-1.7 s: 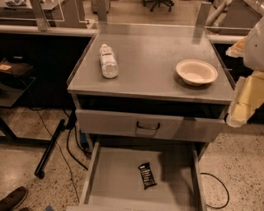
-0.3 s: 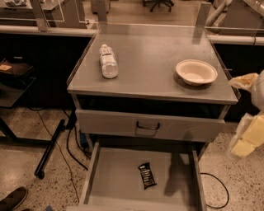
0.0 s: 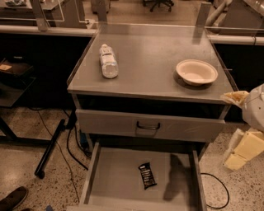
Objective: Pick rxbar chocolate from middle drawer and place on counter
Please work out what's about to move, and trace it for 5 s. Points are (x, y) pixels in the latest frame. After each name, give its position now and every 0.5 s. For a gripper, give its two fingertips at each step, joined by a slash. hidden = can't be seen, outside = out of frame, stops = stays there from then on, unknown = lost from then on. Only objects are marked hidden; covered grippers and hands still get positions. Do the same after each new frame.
robot gripper with yellow fingers: (221, 97)/(227, 168) (217, 100)/(222, 171) (197, 121)/(194, 189) (192, 128)/(188, 193) (184, 137)/(181, 199) (176, 144)/(176, 203) (172, 147)/(174, 204) (172, 147)/(172, 199) (171, 148)/(171, 197) (166, 152)/(166, 200) (160, 156)/(160, 202)

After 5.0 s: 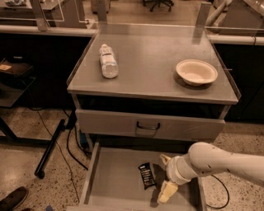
robot gripper with yellow fingers: (160, 156)/(160, 202) (153, 153)/(153, 197) (151, 152)/(150, 196) (154, 155)/(154, 197) (155, 155)/(154, 197) (152, 155)/(151, 196) (150, 154)/(150, 195) (148, 154)/(149, 193) (146, 157)/(148, 191) (145, 162)/(147, 189) (144, 165)/(146, 187)

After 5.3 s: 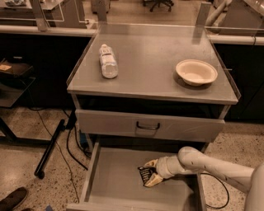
black rxbar chocolate bar: (146, 176) (147, 176) (147, 177) (147, 175) (149, 173) (150, 172) (151, 170) (152, 166) (154, 160) (156, 154) (158, 148)
robot gripper with yellow fingers: (144, 166)/(146, 185) (144, 167)/(146, 186) (145, 167)/(146, 187) (145, 164)/(145, 184) (146, 162)/(147, 183) (147, 162)/(148, 184) (148, 159)/(149, 182) (150, 155)/(149, 178) (151, 148)/(151, 173) (153, 141)/(151, 166) (155, 135)/(154, 160)

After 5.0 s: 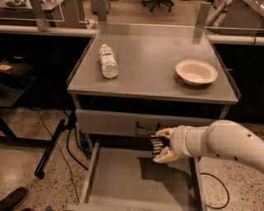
black rxbar chocolate bar: (158, 148) (165, 129) (167, 113) (168, 99) (169, 86) (167, 83) (160, 75) (148, 69) (141, 70) (138, 71) (138, 71)
robot gripper with yellow fingers: (155, 135)/(154, 160) (162, 115)/(160, 142) (165, 99)/(163, 127) (165, 86)/(163, 113) (166, 73)/(164, 100) (164, 70)/(161, 97) (157, 62)/(156, 88) (146, 56)/(145, 82) (139, 57)/(139, 81) (137, 55)/(137, 83) (142, 43)/(138, 85)

